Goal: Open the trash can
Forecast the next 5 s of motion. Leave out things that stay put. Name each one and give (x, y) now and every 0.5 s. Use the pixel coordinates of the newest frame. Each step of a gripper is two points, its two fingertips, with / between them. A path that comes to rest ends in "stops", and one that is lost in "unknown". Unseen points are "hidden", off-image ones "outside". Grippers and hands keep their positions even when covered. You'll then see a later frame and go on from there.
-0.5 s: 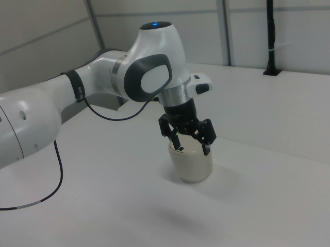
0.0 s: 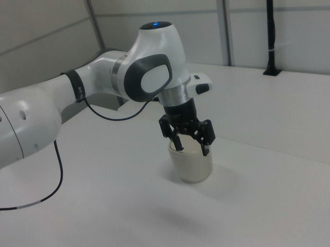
cream trash can lid: (189, 142) (189, 142) (189, 142) (189, 142) (189, 142) (189, 142) (191, 137) (195, 125) stops
gripper: (207, 153)/(181, 148) (199, 158)/(187, 155) (192, 157)/(192, 157) (186, 148)/(186, 148) (186, 137)/(186, 137) (188, 145)/(187, 145) (188, 143)/(188, 143) (191, 130)/(186, 129) (202, 143)/(181, 138) (209, 146)/(181, 141) (209, 148)/(181, 143)

